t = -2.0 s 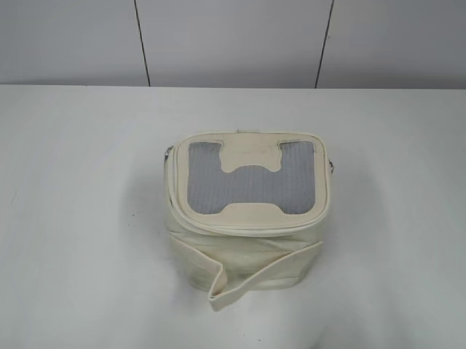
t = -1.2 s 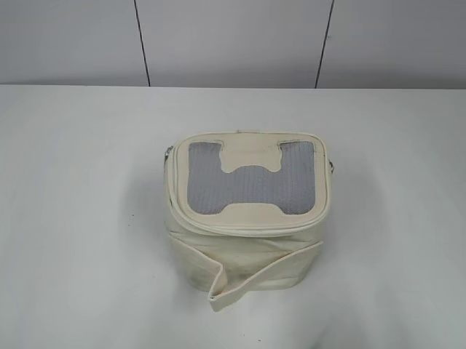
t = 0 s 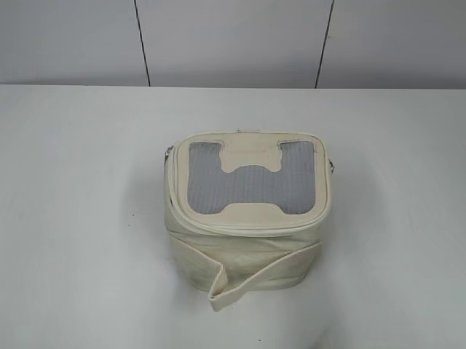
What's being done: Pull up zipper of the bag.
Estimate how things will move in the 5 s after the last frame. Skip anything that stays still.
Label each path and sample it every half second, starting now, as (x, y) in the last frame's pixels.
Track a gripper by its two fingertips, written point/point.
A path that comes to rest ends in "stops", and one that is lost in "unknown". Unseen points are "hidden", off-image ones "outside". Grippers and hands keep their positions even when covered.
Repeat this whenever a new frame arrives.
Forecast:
metal zipper pull with ring: (167, 155) (167, 155) (167, 155) (167, 155) (167, 155) (167, 156) (166, 159) (164, 162) (161, 164) (162, 162) (167, 157)
robot's left gripper: outside outside (31, 131)/(55, 128) (72, 132)/(92, 129) (111, 141)/(130, 139) (115, 158)/(133, 158) (117, 166)/(136, 167) (117, 166)/(136, 166) (122, 155)/(138, 162) (130, 154)/(142, 166) (158, 173)/(170, 188)
robot's right gripper: outside outside (362, 68)/(380, 54) (251, 79)/(264, 64) (213, 125)/(225, 108) (233, 133)/(245, 117) (234, 155)/(245, 139) (239, 151)/(240, 149) (236, 149)/(237, 147) (236, 146)/(237, 144) (238, 145)/(240, 143)

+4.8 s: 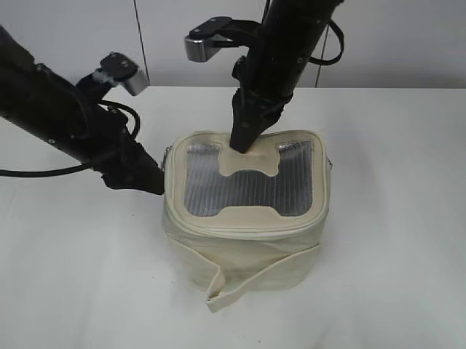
metal zipper pull with ring: (165, 159) (171, 153) (168, 155) (163, 159) (170, 151) (170, 149) (174, 144) (169, 143) (164, 153) (168, 153) (173, 145)
robot's left gripper: (155, 170)/(166, 186) (164, 170)/(175, 181) (168, 179)/(168, 179) (145, 193)/(145, 193) (143, 194)/(143, 195) (148, 160)/(164, 172) (162, 159)/(172, 166) (174, 164)/(174, 164) (156, 180)/(156, 180) (150, 201)/(150, 201) (149, 185)/(152, 188)

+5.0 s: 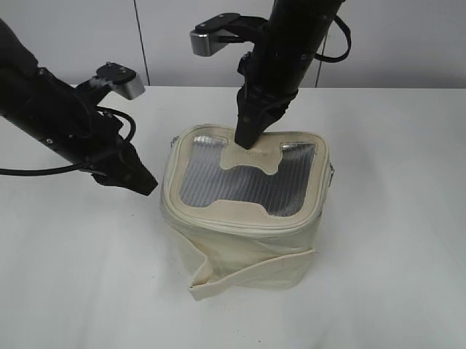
metal zipper pull with ring: (173, 145) (174, 144) (179, 139) (175, 143) (164, 157) (156, 177) (154, 210) (157, 233) (159, 228) (159, 228) (159, 224)
robot's left gripper: (148, 183)/(153, 188) (158, 155)/(172, 168) (181, 153)/(186, 159) (171, 159)/(171, 159) (157, 176)/(157, 176) (140, 189)/(140, 189) (135, 239)/(135, 239) (162, 253)/(162, 253) (133, 224)/(139, 233) (138, 208)/(163, 232) (148, 226)/(171, 245)

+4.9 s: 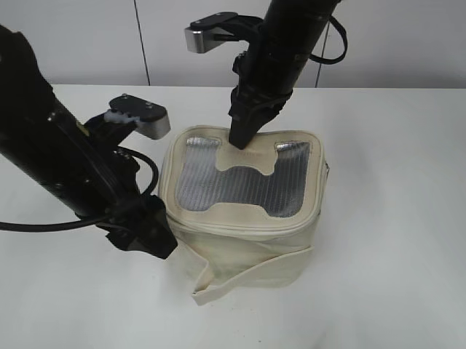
cream fabric bag with mesh lid: (241, 207) (241, 207) (240, 207) (241, 207) (247, 207) (250, 205) (239, 199) (227, 191) (223, 188) stops
metal zipper pull with ring: (159, 226) (155, 215) (154, 209) (165, 216) (199, 236) (210, 238) (188, 231) (164, 216) (157, 209) (157, 208) (163, 210)
robot's left gripper: (145, 227)/(169, 248) (158, 234)/(158, 235) (148, 234)/(148, 234) (159, 238)/(159, 238) (200, 251)/(200, 251) (214, 249)/(214, 249) (173, 240)/(173, 240) (151, 218)/(151, 218) stops
robot's right gripper: (238, 141)/(239, 139) (237, 140)/(239, 138) (237, 139)/(238, 138) (236, 139)/(237, 137) (235, 140)/(236, 139) (234, 140)/(235, 138) (218, 124)/(220, 123) (215, 122)/(217, 121) (209, 123)/(224, 115) (191, 92)/(207, 81) (189, 123)/(203, 113)

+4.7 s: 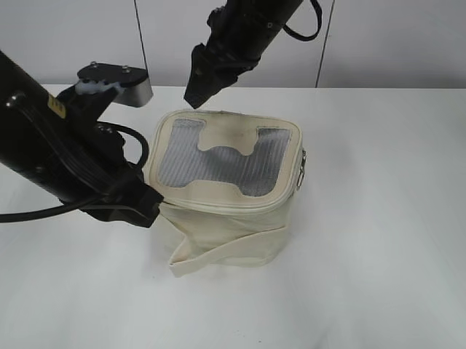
metal zipper pull with ring: (157, 208) (166, 211) (175, 214) (191, 215) (235, 209) (262, 207) (277, 208) (264, 216) (258, 218) stops
robot's left gripper: (151, 217)/(151, 217) (151, 217)/(151, 217) (160, 215)/(160, 215) (186, 218)/(186, 218) (232, 220)/(232, 220) (252, 206)/(252, 206) (284, 209)/(284, 209) (264, 231)/(269, 236) (198, 177)/(222, 199) (122, 121)/(148, 133) (156, 87)/(180, 97)
robot's right gripper: (190, 104)/(206, 94) (190, 121)/(199, 114) (188, 116)/(189, 116) (183, 114)/(185, 113) (183, 115)/(184, 114) (183, 114)/(184, 113) (181, 115)/(182, 114) (175, 112)/(181, 110) (180, 103)/(207, 95) (243, 94)/(268, 91) (275, 80)/(302, 78)

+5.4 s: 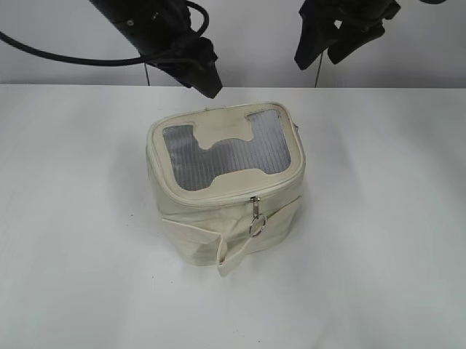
cream fabric bag with mesh lid: (226, 184) (226, 184) (227, 185) (228, 186) (227, 187) (229, 191) (234, 196) (239, 201) (237, 202) stops
metal zipper pull with ring: (257, 218) (257, 218) (258, 219) (260, 217) (257, 222) (253, 233) (249, 245) (244, 256) stops
robot's left gripper: (198, 82)/(217, 92) (228, 96)/(243, 106) (247, 113)/(262, 120) (258, 122)/(260, 123) (254, 123)/(256, 124) (259, 129)/(260, 130) (284, 145)/(285, 147) (282, 146)/(284, 147) (275, 143)/(277, 145) stops
robot's right gripper: (302, 64)/(331, 60) (330, 99)/(360, 95) (339, 116)/(369, 113) (340, 124)/(370, 120) (349, 166)/(378, 161) (350, 186)/(379, 179) (346, 195)/(374, 189) (331, 185)/(354, 179) (331, 189)/(353, 184) (312, 194)/(333, 189) (304, 186)/(311, 184)

